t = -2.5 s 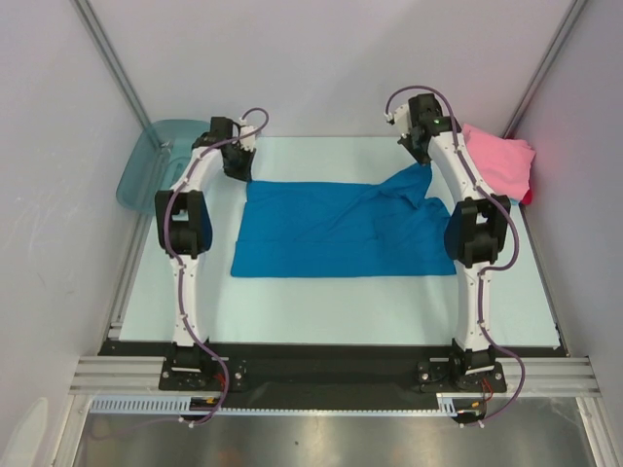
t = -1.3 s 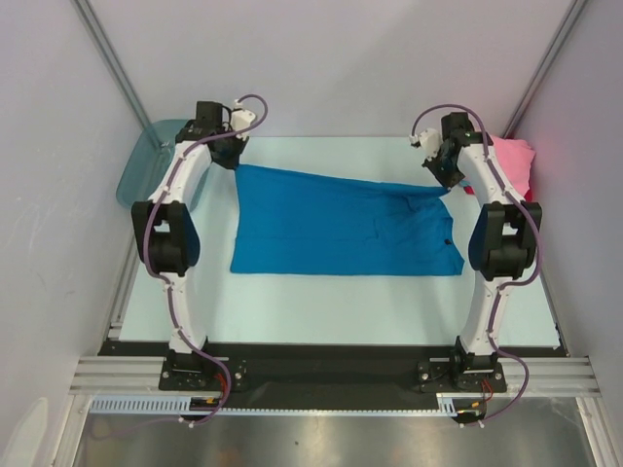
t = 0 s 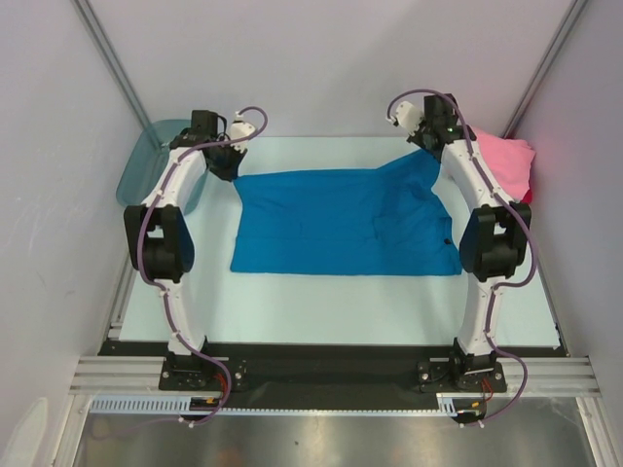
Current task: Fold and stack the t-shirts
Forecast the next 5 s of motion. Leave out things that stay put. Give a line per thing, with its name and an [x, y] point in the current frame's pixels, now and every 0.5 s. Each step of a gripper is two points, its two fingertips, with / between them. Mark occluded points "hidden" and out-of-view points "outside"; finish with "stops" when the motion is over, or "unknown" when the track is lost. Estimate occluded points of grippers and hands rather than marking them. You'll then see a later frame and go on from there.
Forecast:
robot's left gripper: [236, 177]/[236, 177] [236, 176]/[236, 176] [236, 174]/[236, 174] [236, 170]/[236, 170] [241, 170]/[241, 170] [240, 173]/[240, 173] [242, 171]/[242, 171] [243, 169]/[243, 169] stops
robot's right gripper: [439, 142]/[439, 142] [427, 160]/[427, 160] [400, 192]/[400, 192] [388, 212]/[394, 201] [424, 183]/[429, 180] [424, 207]/[432, 201] [430, 194]/[439, 185] [414, 202]/[419, 193] [402, 224]/[406, 217] [395, 234]/[399, 229] [397, 241]/[402, 237]

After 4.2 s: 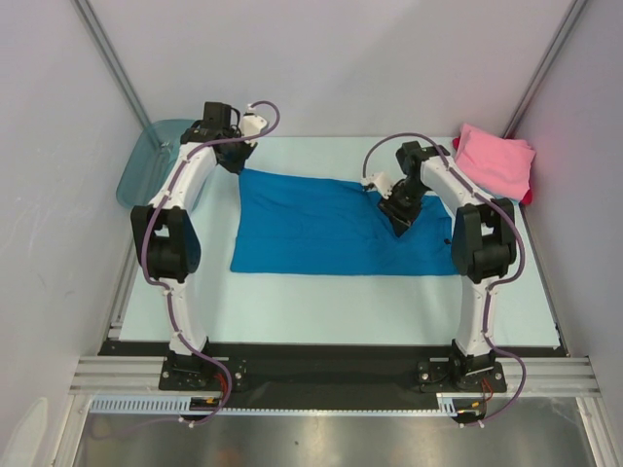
robot's left gripper: [244, 168]/[244, 168] [246, 168]/[246, 168] [248, 168]/[248, 168] [250, 168]/[250, 168] [250, 168]/[250, 168] [250, 167]/[250, 167] [247, 169]/[247, 169] [241, 172]/[241, 172] [228, 163]/[228, 163] [228, 171]/[228, 171] [233, 173]/[233, 173]
robot's right gripper: [397, 235]/[401, 230] [397, 237]/[401, 232] [396, 239]/[400, 235] [394, 232]/[396, 231] [399, 229]/[399, 229] [421, 213]/[421, 213] [441, 187]/[441, 187] [457, 171]/[457, 171] [452, 179]/[452, 179] [449, 186]/[449, 186] [455, 194]/[455, 194]

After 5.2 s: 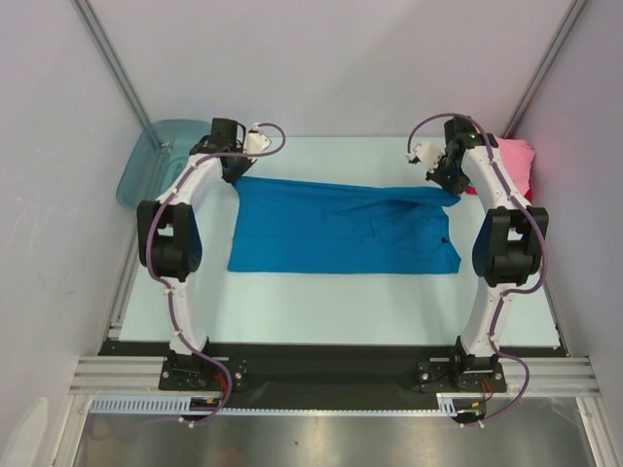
robot's left gripper: [233, 177]/[233, 177] [235, 184]/[235, 184] [234, 195]/[234, 195] [235, 203]/[235, 203] [242, 215]/[242, 215] [243, 219]/[243, 219] [239, 224]/[239, 224] [239, 225]/[239, 225] [238, 227]/[238, 227] [229, 231]/[231, 240] [222, 198]/[226, 208]
robot's right gripper: [455, 195]/[455, 195] [455, 208]/[455, 208] [453, 213]/[453, 213] [451, 215]/[451, 215] [444, 224]/[444, 224] [443, 227]/[443, 227] [442, 227]/[442, 227] [441, 229]/[441, 229] [443, 234]/[443, 234] [443, 239]/[445, 233] [443, 235]/[446, 228]

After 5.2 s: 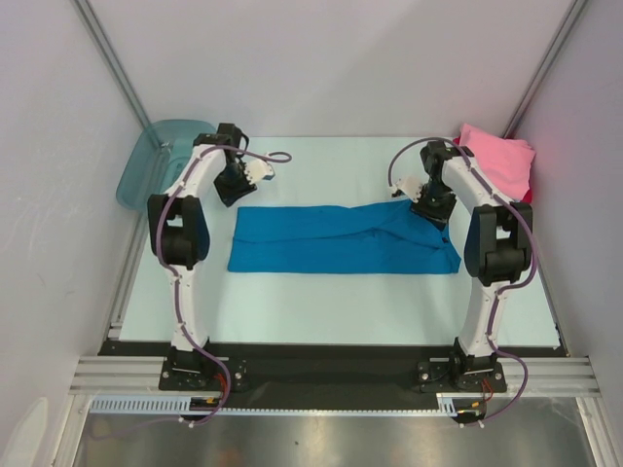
blue t-shirt: [345, 239] [345, 239] [345, 239] [336, 237] [332, 236] [332, 236] [332, 236] [332, 236] [334, 235] [338, 233] [339, 233]
robot's left gripper: [227, 197]/[231, 207] [256, 218]/[259, 226] [253, 218]/[257, 227] [237, 216]/[239, 224] [232, 209]/[236, 218] [240, 189]/[245, 198] [239, 191]/[245, 200] [238, 197]/[244, 205] stops
robot's right gripper: [441, 230]/[443, 223] [435, 211]/[438, 205] [432, 207]/[435, 202] [437, 197]/[440, 193] [428, 199]/[432, 194] [420, 209]/[421, 208] [420, 209]/[420, 209] [428, 207]/[428, 207] [436, 205]/[436, 205] [453, 209]/[453, 208] [438, 191]/[442, 188]

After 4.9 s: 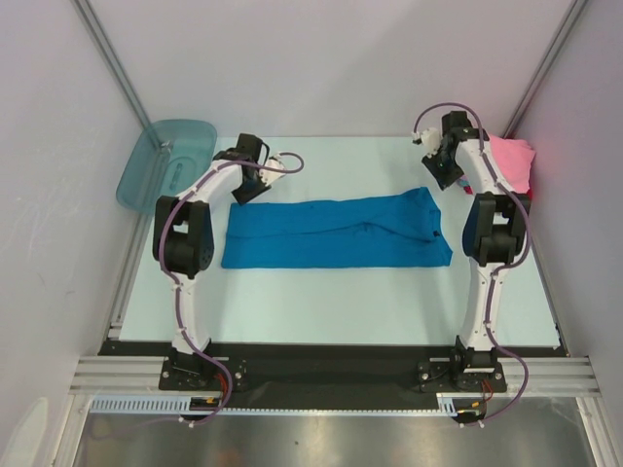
robot's right gripper: [441, 189]/[445, 186] [402, 210]/[405, 206] [397, 220]/[402, 214] [395, 222]/[398, 219] [395, 219]/[395, 219] [395, 229]/[395, 229] [392, 245]/[392, 245] [396, 258]/[398, 251] [409, 229]/[412, 227] [412, 227]/[415, 225] [426, 232]/[429, 232]

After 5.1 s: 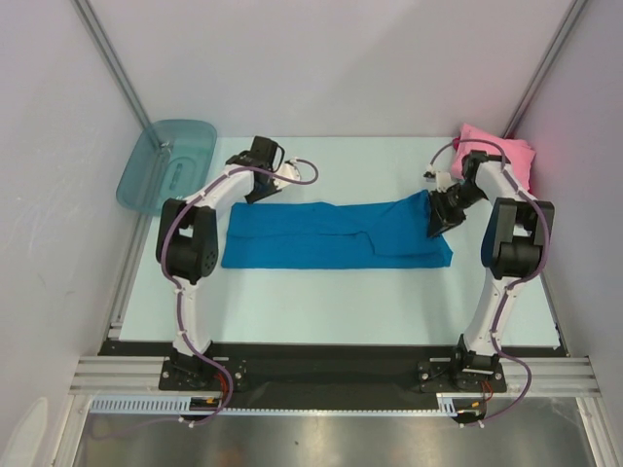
robot's right gripper: [427, 236]/[430, 236] [426, 251]/[431, 251] [434, 250]/[439, 251] [433, 253]/[438, 253] [430, 252]/[434, 252] [431, 251]/[431, 251] [441, 239]/[441, 239] [443, 253]/[443, 253] [442, 244]/[448, 243] [441, 213]/[447, 211] [443, 179]/[448, 176]

